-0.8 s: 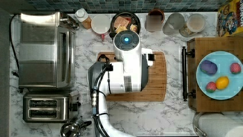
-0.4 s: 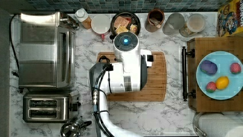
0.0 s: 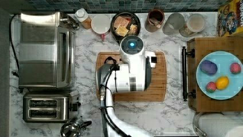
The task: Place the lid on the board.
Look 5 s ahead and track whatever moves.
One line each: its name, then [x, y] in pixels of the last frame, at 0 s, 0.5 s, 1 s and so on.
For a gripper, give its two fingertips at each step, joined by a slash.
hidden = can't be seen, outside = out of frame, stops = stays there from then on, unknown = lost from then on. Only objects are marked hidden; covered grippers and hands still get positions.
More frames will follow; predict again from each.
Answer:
gripper: [138, 73]/[132, 68] [152, 82]/[147, 75] [162, 82]/[158, 75] [161, 80]/[157, 73] [158, 79]/[155, 72] [158, 78]/[153, 68] [160, 80]/[153, 67] [159, 83]/[152, 70] [156, 83]/[148, 70] stops

